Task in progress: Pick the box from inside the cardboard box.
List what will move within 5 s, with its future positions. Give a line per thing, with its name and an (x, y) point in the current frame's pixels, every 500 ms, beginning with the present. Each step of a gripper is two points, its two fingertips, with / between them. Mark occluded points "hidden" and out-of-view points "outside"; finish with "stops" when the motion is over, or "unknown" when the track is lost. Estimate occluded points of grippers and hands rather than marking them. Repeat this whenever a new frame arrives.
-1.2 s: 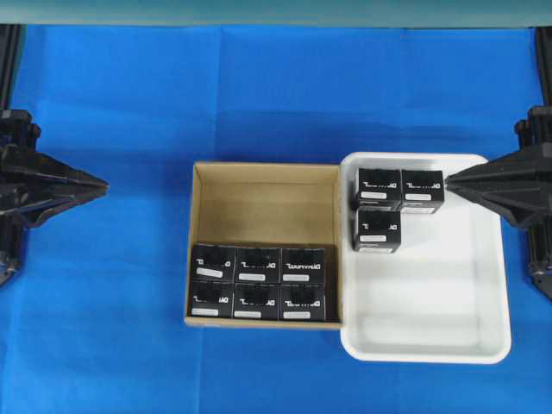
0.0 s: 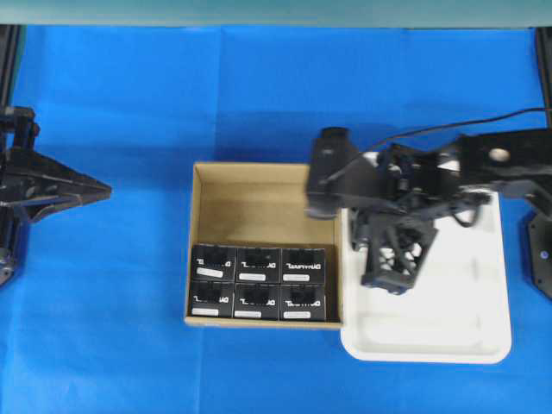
small black box with white label: (303, 266) (303, 266) (303, 266) (303, 266) (303, 266) (303, 262) (304, 255) (304, 247) (304, 238) (304, 234) (304, 232)
robot's left gripper: (88, 178)/(88, 178) (102, 180)/(102, 181) (103, 180)/(103, 181) (102, 180)/(102, 180) (103, 180)/(103, 181) (109, 183)/(109, 184) stops
robot's right gripper: (352, 243)/(352, 242) (329, 254)/(330, 247) (308, 277)/(311, 220) (300, 284)/(301, 227) (294, 294)/(293, 238) (294, 291)/(292, 236) (293, 274)/(293, 220) (296, 276)/(295, 222) (298, 266)/(295, 214) (298, 266)/(295, 214) (300, 258)/(298, 213)

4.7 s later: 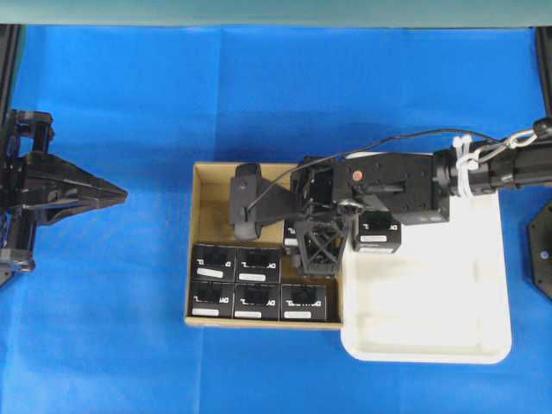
small black box with white label: (304, 233) (304, 231) (338, 208) (387, 208) (402, 220) (417, 232) (423, 236) stops
robot's right gripper: (297, 261)/(295, 209) (298, 256)/(297, 223) (311, 232)/(311, 195) (430, 237)/(432, 200) (429, 257)/(429, 223) (418, 262)/(416, 228) (417, 256)/(416, 223) (417, 264)/(416, 215) (420, 255)/(419, 203) (428, 228)/(429, 169) (446, 215)/(447, 151)

